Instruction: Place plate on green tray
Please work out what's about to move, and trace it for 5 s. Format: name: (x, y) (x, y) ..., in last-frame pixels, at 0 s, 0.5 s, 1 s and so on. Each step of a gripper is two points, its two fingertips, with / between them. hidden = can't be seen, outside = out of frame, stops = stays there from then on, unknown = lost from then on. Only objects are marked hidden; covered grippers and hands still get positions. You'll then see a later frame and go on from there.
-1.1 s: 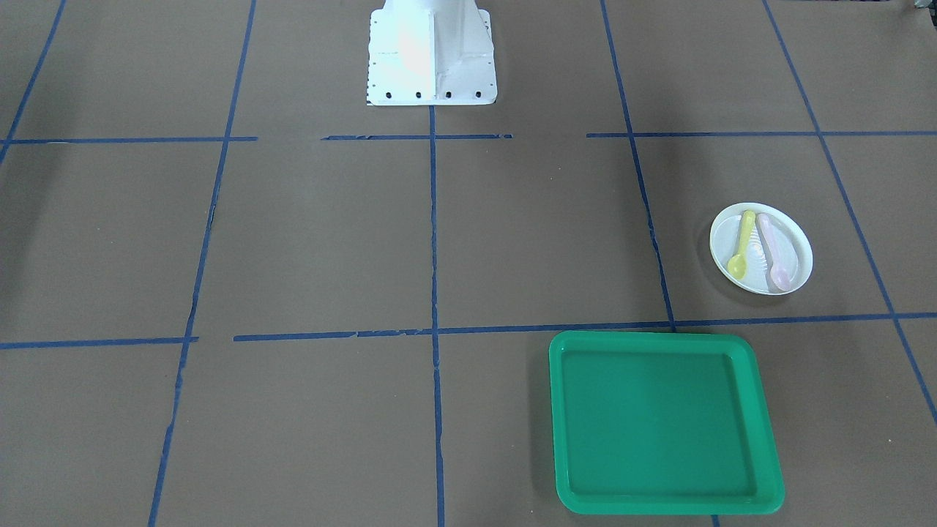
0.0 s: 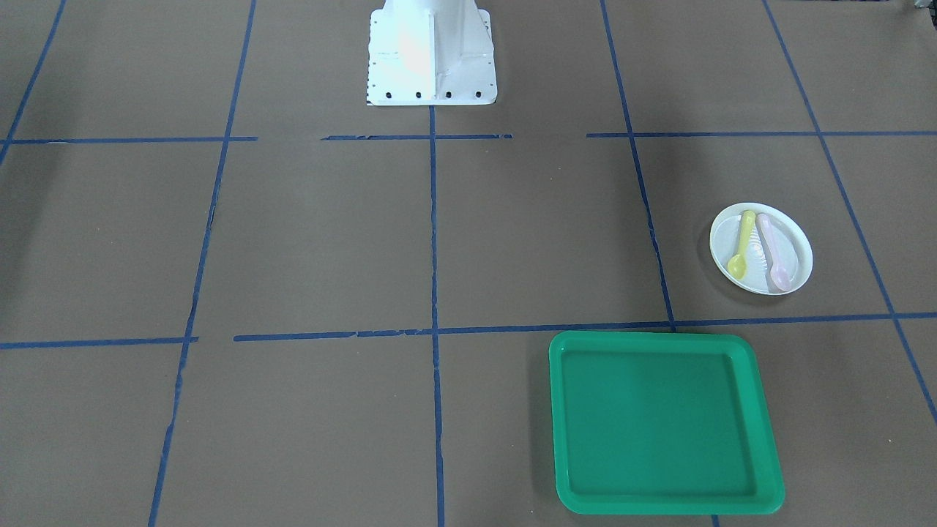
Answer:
white round plate: (761, 249) (761, 249) (761, 249) (761, 249) (761, 249) (761, 249) (750, 249) (737, 250) (718, 271) (693, 327) (680, 368)
yellow plastic spoon: (741, 246) (741, 246) (741, 246) (741, 246) (741, 246) (741, 246) (731, 248) (718, 250) (700, 273) (674, 333) (662, 374)
pink plastic spoon: (773, 253) (773, 253) (773, 253) (773, 253) (773, 253) (773, 253) (763, 254) (750, 255) (732, 275) (709, 330) (697, 369)
robot's left gripper: outside outside/(922, 201) (883, 237)/(839, 234) (836, 245)/(796, 241) (829, 252)/(794, 249) (816, 255)/(793, 253) (804, 254)/(801, 254) (782, 239)/(781, 238) (766, 266)/(765, 266) (742, 325)/(741, 325) (730, 385)/(729, 386)

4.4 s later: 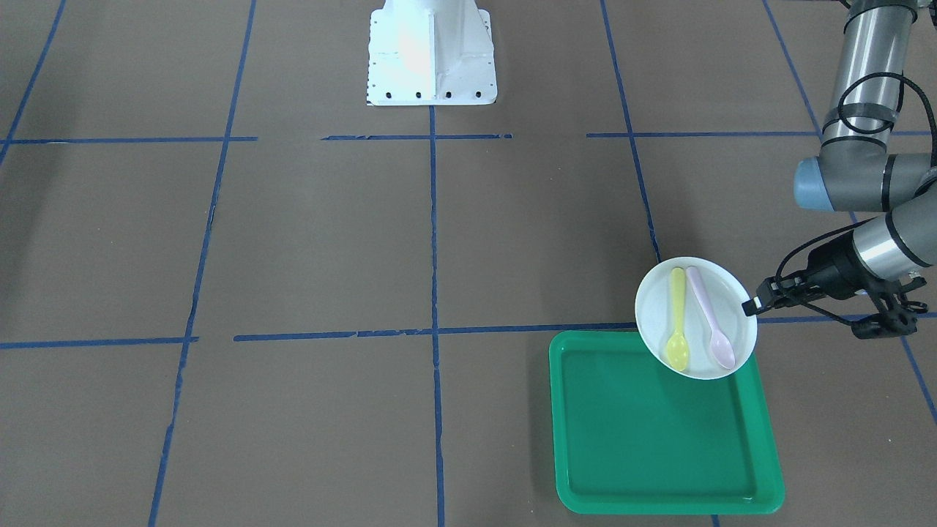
white round plate: (695, 318) (683, 359) (671, 400) (663, 419) (659, 420) stops
yellow plastic spoon: (676, 324) (665, 364) (653, 405) (645, 424) (641, 423) stops
pink plastic spoon: (712, 321) (700, 360) (688, 399) (680, 419) (676, 422) (672, 426) stops
robot's left gripper: (746, 311)/(745, 311) (732, 374)/(731, 374) (724, 399)/(723, 400) (713, 400)/(709, 401) (736, 381)/(699, 393) (801, 329)/(752, 333) outside/(881, 235) outside outside outside outside

